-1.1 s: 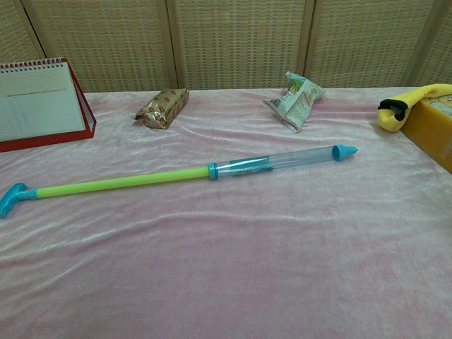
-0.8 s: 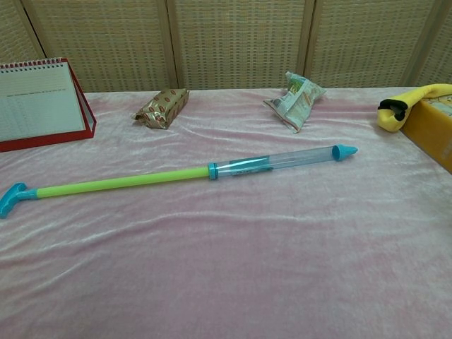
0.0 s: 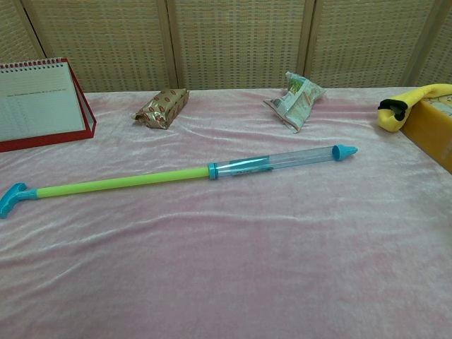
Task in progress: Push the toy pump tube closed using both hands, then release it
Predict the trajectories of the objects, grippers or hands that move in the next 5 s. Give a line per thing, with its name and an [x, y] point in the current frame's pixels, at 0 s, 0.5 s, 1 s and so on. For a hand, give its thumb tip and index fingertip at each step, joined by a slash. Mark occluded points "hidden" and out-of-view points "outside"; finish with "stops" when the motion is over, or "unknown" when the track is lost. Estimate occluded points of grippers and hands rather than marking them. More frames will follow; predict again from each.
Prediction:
green and blue toy pump tube: [188, 174] [188, 174] [188, 174] [188, 174] [188, 174] [194, 177] [191, 164] [191, 165] [190, 143] [198, 128] [208, 127]
left robot hand: outside [5, 177]/[13, 160] [30, 189]/[38, 174] [37, 199]/[46, 184] [41, 202]/[47, 190] [37, 184]/[44, 173] [20, 146]/[28, 136] [9, 106]/[19, 97] [1, 90]/[7, 79] [1, 85]/[9, 74] [8, 88]/[18, 78]
right robot hand: outside outside outside outside outside outside outside outside outside [451, 211]/[439, 149] [440, 212]/[425, 159]

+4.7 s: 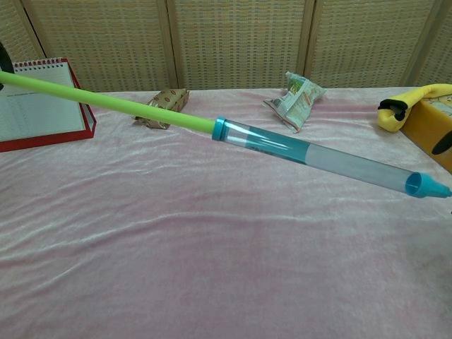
green and blue toy pump tube: [201, 125] [213, 128] [218, 129] [217, 131] [213, 134] [201, 139] [197, 144] [194, 150] [192, 196] [192, 208] [192, 208]
left robot hand: [2, 85]/[12, 75] [12, 90]/[21, 80] [15, 95]/[23, 85] [33, 106]/[42, 95] [53, 117]/[62, 105] [78, 130]/[86, 119] [90, 136]/[97, 125] [92, 141]/[99, 130] [78, 170]/[102, 110] [38, 189]/[66, 104] [10, 197]/[38, 104]
right robot hand: [451, 212]/[434, 153] [432, 213]/[419, 163] [434, 196]/[437, 170] [406, 186]/[407, 160] [376, 177]/[375, 152] [341, 173]/[340, 149] [323, 177]/[323, 153] [317, 186]/[316, 161] [338, 202]/[318, 130] [384, 220]/[354, 127] [414, 232]/[380, 131]

